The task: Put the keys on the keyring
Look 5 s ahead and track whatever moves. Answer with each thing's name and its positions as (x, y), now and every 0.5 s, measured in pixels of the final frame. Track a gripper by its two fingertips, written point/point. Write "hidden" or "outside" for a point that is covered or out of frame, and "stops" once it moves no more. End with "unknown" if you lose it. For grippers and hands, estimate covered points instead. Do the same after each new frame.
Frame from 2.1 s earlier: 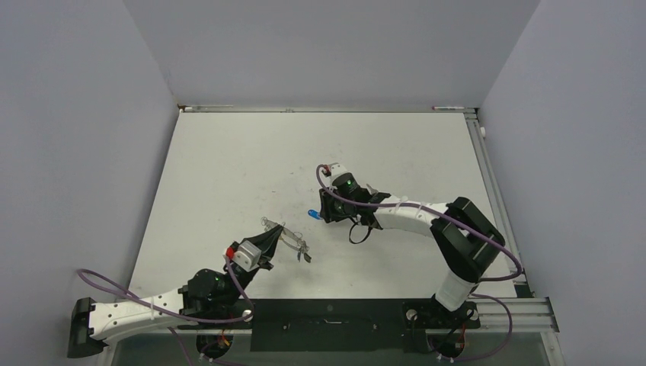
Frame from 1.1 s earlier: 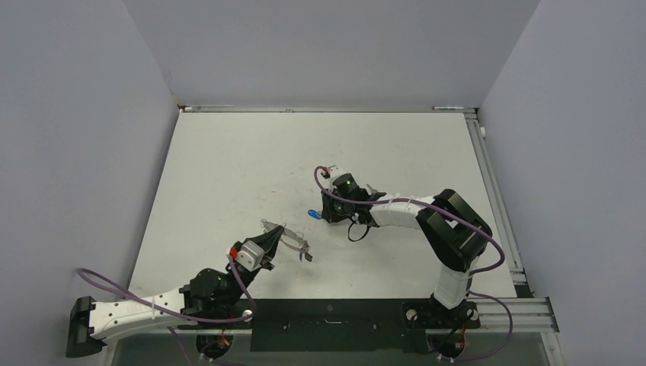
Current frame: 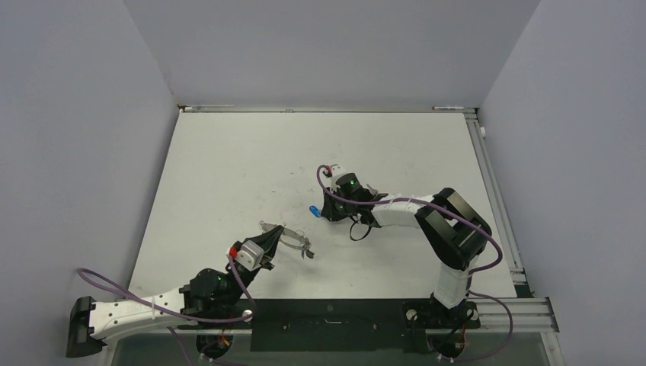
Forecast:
large metal keyring: (286, 237) (286, 237) (286, 239) (289, 243) (295, 245) (300, 244) (298, 239) (295, 239) (299, 239) (303, 238) (319, 226)
key with blue tag: (318, 213) (324, 218) (330, 215) (336, 204) (337, 206) (334, 213) (318, 225) (309, 234) (315, 225) (327, 211) (361, 196)
key with green tag: hidden hidden hidden hidden (274, 235) (282, 234) hidden hidden hidden hidden (292, 215)
key with black-and-white tag: (310, 254) (310, 254) (310, 257) (310, 264) (315, 267) (316, 268) (318, 262) (314, 263) (316, 264) (319, 262) (342, 233)
robot's left gripper: (281, 225)/(283, 226) (281, 225)/(283, 226) (281, 226)/(283, 228) (286, 232)/(287, 234) (293, 236)/(294, 237) (297, 234)/(299, 235) (291, 225)/(293, 226) (290, 224)/(291, 226) (289, 224)/(291, 225) (298, 222)/(300, 223) (314, 214)/(315, 215)
robot's right gripper: (322, 214)/(325, 213) (327, 213)/(329, 212) (331, 209)/(333, 207) (336, 197)/(338, 195) (339, 197)/(342, 195) (333, 207)/(335, 204) (316, 219)/(318, 216) (308, 228)/(309, 225) (305, 227)/(306, 223) (330, 203)/(332, 201) (365, 190)/(368, 189)

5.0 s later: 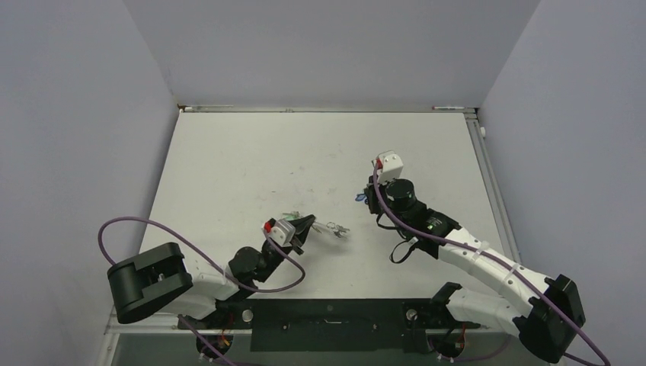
large metal keyring: (319, 225) (313, 237) (307, 248) (307, 249) (307, 249) (307, 248) stops
key with blue tag: (361, 196) (356, 203) (351, 211) (358, 213) (364, 212) stops
key with black-and-white tag: (342, 233) (336, 247) (331, 261) (330, 262) (330, 262) (331, 262) (332, 262) (333, 262) (333, 262) hidden (333, 262)
robot's left gripper: (313, 214)/(315, 216) (297, 221)/(298, 222) (284, 243)/(293, 245) (288, 259)/(305, 261) (301, 263)/(318, 265) (311, 274)/(323, 274) (310, 278)/(320, 279) (302, 276)/(312, 277) (305, 272)/(313, 273) (306, 273)/(319, 276) (300, 268)/(319, 274)
robot's right gripper: (365, 190)/(368, 189) (350, 204)/(353, 203) (351, 204)/(354, 203) (359, 206)/(361, 205) (365, 206)/(367, 205) stops

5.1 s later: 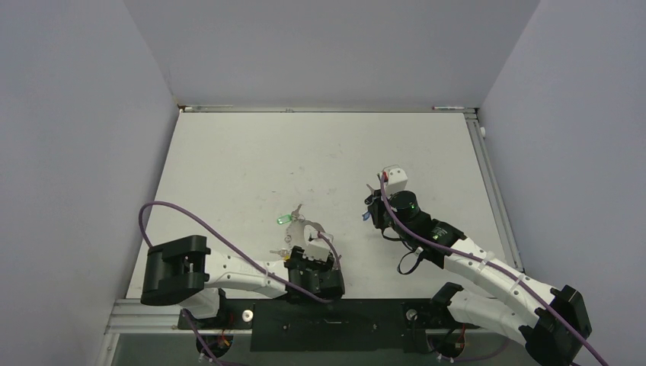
key with blue tag: (367, 214) (367, 215) (367, 215) (367, 216) (370, 215) (373, 214) (358, 232) (340, 265) (333, 279) stops
key with yellow tag: (283, 254) (283, 254) (283, 254) hidden hidden hidden (289, 266) hidden hidden hidden (290, 269)
robot's left gripper: (299, 267)/(318, 273) (309, 265)/(323, 270) (309, 263)/(318, 265) (308, 265)/(313, 266) (320, 265)/(322, 266) (321, 252)/(337, 268) (302, 233)/(322, 245) (292, 253)/(307, 260) (304, 253)/(317, 262) (311, 258)/(319, 265) (315, 261)/(316, 262)
robot's right gripper: (369, 208)/(372, 207) (369, 208)/(371, 207) (369, 208)/(372, 207) (369, 209)/(372, 208) (371, 208)/(374, 208) (375, 206)/(378, 205) (368, 213)/(371, 213) (337, 267)/(339, 265) stops

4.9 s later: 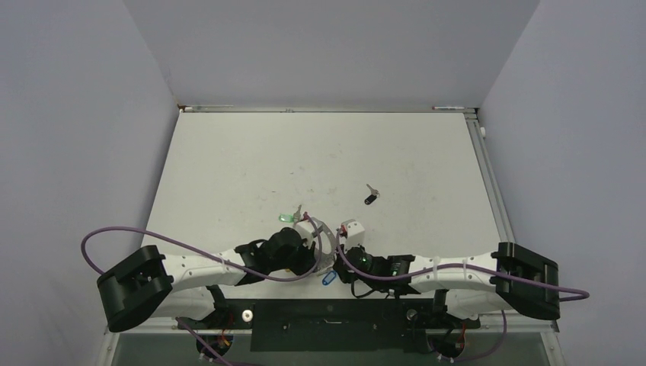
robot's left gripper: (315, 262)/(316, 263) (318, 258)/(319, 259) (318, 256)/(319, 256) (318, 256)/(319, 257) (318, 257)/(319, 258) (317, 258)/(318, 258) (311, 249)/(324, 258) (309, 240)/(330, 253) (276, 233)/(294, 236) (285, 237)/(297, 241) (294, 233)/(296, 234)
robot's right gripper: (334, 266)/(336, 265) (336, 264)/(339, 263) (333, 264)/(335, 264) (336, 257)/(339, 256) (328, 258)/(330, 257) (339, 259)/(341, 258) (343, 256)/(350, 254) (343, 248)/(361, 244) (326, 244)/(344, 238) (319, 249)/(336, 242) (328, 236)/(344, 231)

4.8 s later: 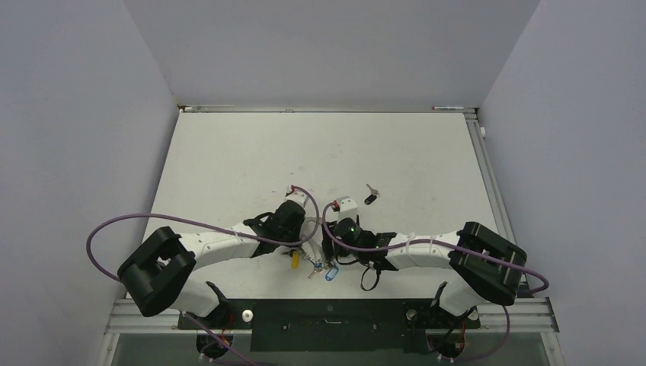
large metal keyring: (316, 240) (317, 236) (321, 234) (327, 233) (332, 233) (332, 236) (332, 238) (331, 237) (331, 237) (328, 232) (324, 219)
key with green tag: hidden hidden hidden hidden hidden hidden (304, 247) hidden (304, 246) (306, 236) (303, 225)
key with yellow tag: (295, 259) (299, 259) (309, 257) (324, 253) (339, 249) hidden hidden hidden hidden hidden hidden
key with black-and-white tag: hidden (346, 226) (347, 225) (349, 223) (351, 220) (351, 220) (351, 220) (351, 220) (351, 221) (350, 222) (354, 215)
robot's left gripper: (292, 234)/(296, 236) (292, 234)/(294, 235) (299, 238)/(300, 238) (311, 236)/(313, 236) (318, 234)/(319, 234) (319, 240)/(320, 239) (319, 239)/(320, 238) (319, 239)/(320, 238) (311, 237)/(323, 230) (288, 218)/(303, 217) (274, 204)/(293, 212)
robot's right gripper: (324, 243)/(341, 238) (332, 222)/(348, 217) (329, 213)/(344, 206) (325, 250)/(337, 234) (318, 257)/(324, 244) (317, 250)/(323, 240) (319, 246)/(324, 236) (317, 241)/(319, 237) (317, 243)/(319, 239) (323, 232)/(325, 229) (325, 222)/(326, 218)

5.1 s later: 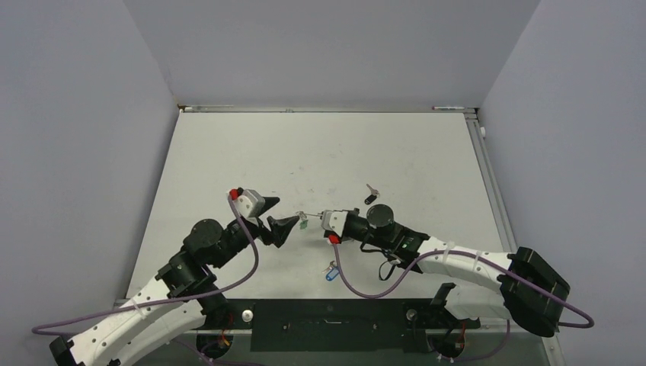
large metal keyring: (323, 215) (321, 229) (319, 240) (318, 240) (317, 240) (317, 238) (317, 238) (317, 238) (317, 239) (312, 225) (305, 212)
key with green tag: (303, 221) (304, 237) (298, 256) (295, 255) (293, 254) (293, 252) (292, 253) (292, 253) (292, 253) (289, 245) hidden
key with black-and-white tag: (355, 212) (353, 217) (350, 226) (351, 226) (353, 225) (353, 224) (350, 224) (350, 224) (352, 227) (353, 219) hidden
robot's left gripper: (279, 199)/(298, 215) (296, 216)/(304, 240) (305, 227)/(308, 244) (311, 237)/(312, 242) (312, 239)/(312, 242) (308, 235)/(309, 238) (308, 235)/(308, 238) (308, 235)/(308, 237) (307, 230)/(309, 240) (303, 224)/(304, 227) (296, 210)/(298, 213)
robot's right gripper: (320, 217)/(321, 213) (317, 230)/(317, 226) (314, 242)/(314, 238) (314, 243)/(313, 239) (314, 247)/(313, 232) (313, 242)/(314, 228) (311, 239)/(311, 233) (311, 239)/(311, 235) (313, 242)/(313, 238) (310, 225)/(311, 221) (306, 208)/(308, 204)

